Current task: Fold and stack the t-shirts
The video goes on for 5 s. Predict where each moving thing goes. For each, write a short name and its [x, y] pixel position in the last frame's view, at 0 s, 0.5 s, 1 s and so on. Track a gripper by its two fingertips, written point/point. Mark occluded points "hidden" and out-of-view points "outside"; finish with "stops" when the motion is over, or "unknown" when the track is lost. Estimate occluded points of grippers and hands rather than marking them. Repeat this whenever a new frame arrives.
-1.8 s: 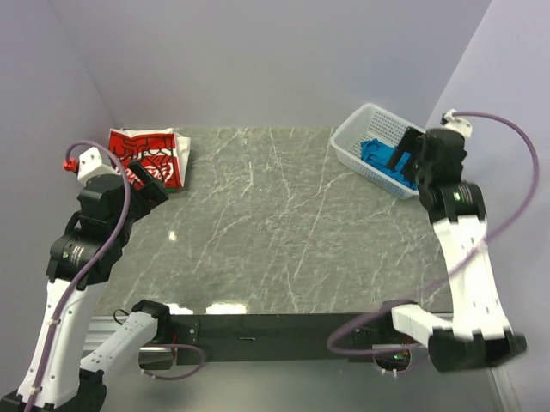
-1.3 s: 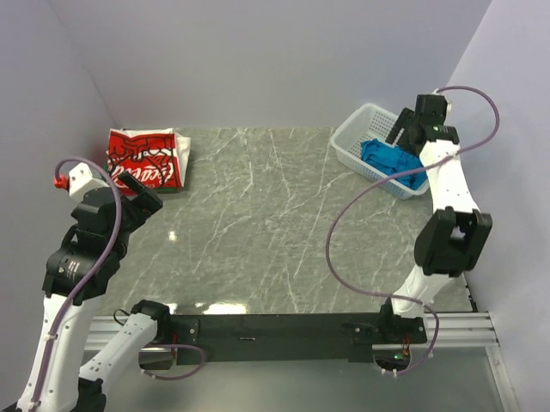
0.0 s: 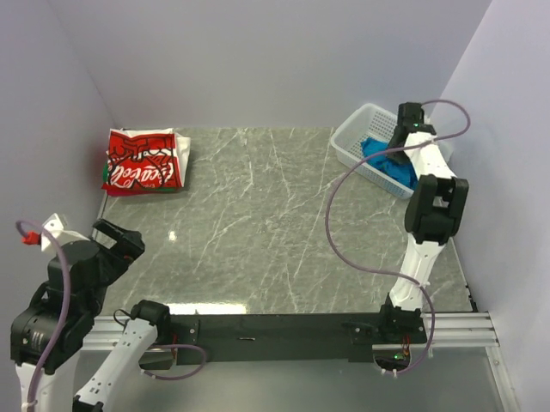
blue t-shirt: [395, 163] [356, 152] [314, 202] [297, 236] [297, 236] [297, 236] [297, 236] [297, 236] [296, 235] [294, 233] [295, 221]
robot's left gripper: [112, 257]/[138, 232] [130, 246]/[160, 228] [153, 227]/[183, 213] [178, 250]/[203, 238] [213, 233]/[239, 226] [235, 240]/[261, 236] [242, 242]/[266, 240] [245, 247]/[259, 247] [255, 248]/[255, 248] [249, 215]/[249, 215] [240, 151]/[240, 151]
robot's right gripper: [393, 161]/[393, 161] [374, 107]/[374, 107] [322, 216]/[345, 221] [327, 237]/[349, 243] [311, 244]/[334, 247] [311, 257]/[331, 260] [310, 255]/[330, 259] [307, 256]/[327, 260] [305, 256]/[324, 260] [319, 256]/[321, 256] [334, 196]/[334, 196]

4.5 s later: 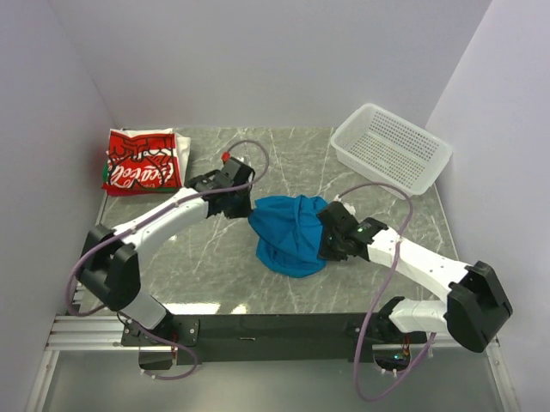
blue t-shirt: [294, 233] [295, 221] [311, 226] [328, 249] [329, 251] [329, 251] [329, 251] [329, 251] [328, 250] [319, 246] [276, 226]
robot's left gripper: [249, 215]/[249, 215] [240, 150]/[240, 150] [312, 183]/[312, 183] [264, 186]/[289, 184] [251, 223]/[273, 222] [261, 223]/[279, 224] [263, 226]/[279, 228] [271, 228]/[276, 229] [273, 224]/[273, 224] [268, 215]/[268, 215] [238, 169]/[238, 169]
robot's right gripper: [319, 256]/[321, 256] [334, 196]/[334, 196] [403, 196]/[403, 196] [382, 216]/[403, 226] [342, 248]/[361, 255] [333, 265]/[350, 273] [329, 278]/[346, 284] [320, 292]/[338, 297] [317, 311]/[336, 313] [316, 316]/[336, 315] [331, 290]/[331, 290]

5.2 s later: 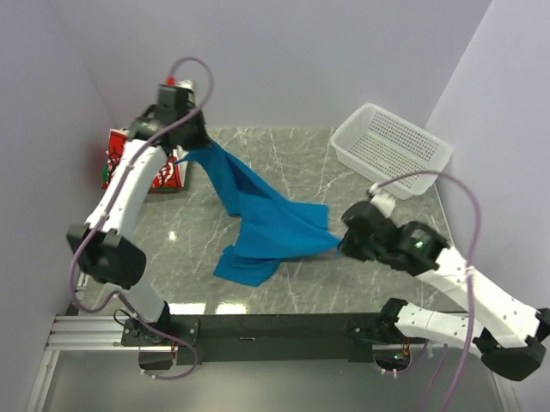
blue t-shirt: [261, 219] [262, 203] [282, 210] [294, 217] [294, 216] [294, 216] [294, 216] [292, 210] [276, 172] [251, 164] [245, 198]
robot's left gripper: [212, 144]/[212, 144] [187, 121]/[187, 121] [190, 113]/[215, 103] [221, 224]/[240, 225] [231, 268]/[255, 271] [234, 274]/[255, 279] [246, 269]/[253, 271] [232, 250]/[232, 250] [158, 121]/[158, 121] [114, 114]/[114, 114] [74, 114]/[74, 114]
robot's right gripper: [339, 247]/[339, 247] [366, 204]/[366, 204] [387, 214]/[387, 214] [368, 214]/[368, 214] [359, 206]/[359, 206] [361, 209]/[361, 209] [363, 210]/[363, 210] [370, 202]/[370, 202] [392, 133]/[392, 133] [402, 140]/[402, 140] [437, 153]/[437, 153]

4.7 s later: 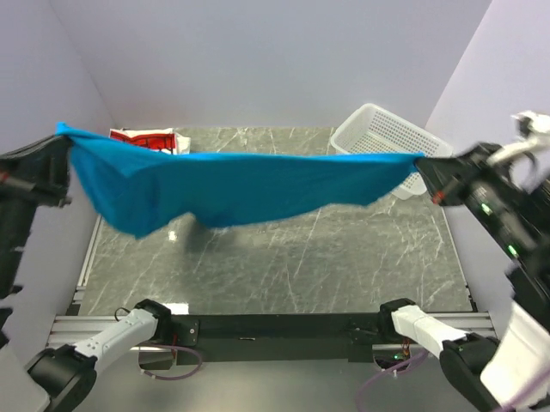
blue t-shirt: [228, 185] [256, 206] [274, 203] [269, 149] [265, 230] [287, 280] [289, 276] [285, 273] stops
robot's left gripper: [72, 128]/[72, 128] [123, 99]/[123, 99] [200, 76]/[200, 76] [156, 62]/[156, 62] [55, 127]/[55, 127] [206, 133]/[206, 133] [228, 164]/[253, 166] [214, 198]/[240, 193] [235, 194]/[258, 185] [246, 197]/[269, 187] [249, 198]/[271, 189]
robot's right gripper: [416, 154]/[416, 154] [416, 143]/[416, 143] [392, 109]/[392, 109] [418, 106]/[418, 106] [479, 177]/[479, 177] [411, 171]/[411, 171] [373, 180]/[384, 183] [348, 186]/[365, 190] [298, 213]/[313, 215] [301, 208]/[316, 212] [307, 215]/[321, 219]

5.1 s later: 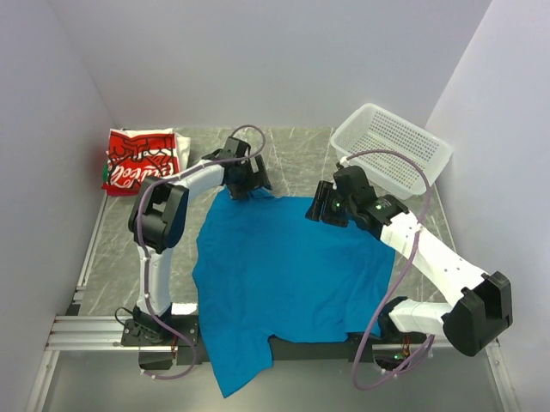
blue t-shirt: [285, 273] [286, 271] [286, 271] [286, 271] [286, 271] [286, 271] [287, 270] [288, 269] [288, 269] [288, 269] [282, 258]
robot's left gripper: [249, 198]/[271, 189] [258, 190]/[280, 182] [267, 193]/[289, 186] [259, 198]/[281, 192] [265, 196]/[277, 193] [267, 197]/[273, 196] [281, 181]/[281, 181] [275, 175]/[299, 170] [248, 207]/[273, 201] [230, 205]/[254, 197] [220, 199]/[244, 189]
robot's right gripper: [307, 215]/[322, 218] [308, 218]/[323, 221] [308, 218]/[323, 222] [309, 218]/[324, 222] [309, 218]/[324, 222] [309, 218]/[324, 222] [309, 218]/[324, 222] [310, 220]/[325, 223] [321, 234]/[337, 238] [320, 238]/[335, 241] [312, 226]/[327, 228]

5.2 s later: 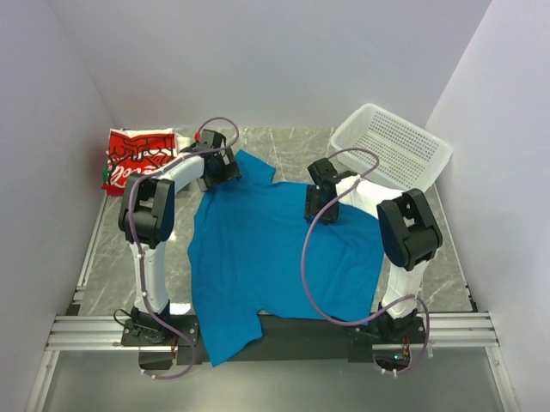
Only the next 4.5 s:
blue t-shirt: [279, 252] [275, 243] [275, 243] [276, 237] [274, 229] [272, 223] stops
robot's left gripper: [215, 189]/[237, 179] [215, 164]/[238, 155] [212, 205]/[236, 195] [217, 198]/[240, 189] [215, 180]/[238, 173] [202, 178]/[227, 173] [171, 238]/[197, 221] [179, 300]/[196, 273] [185, 307]/[200, 283] [186, 303]/[193, 291]
robot's right gripper: [309, 221]/[323, 223] [310, 200]/[326, 203] [337, 213]/[353, 218] [339, 217]/[354, 221] [340, 209]/[354, 213] [336, 201]/[352, 205] [339, 197]/[355, 202] [336, 210]/[351, 216] stops

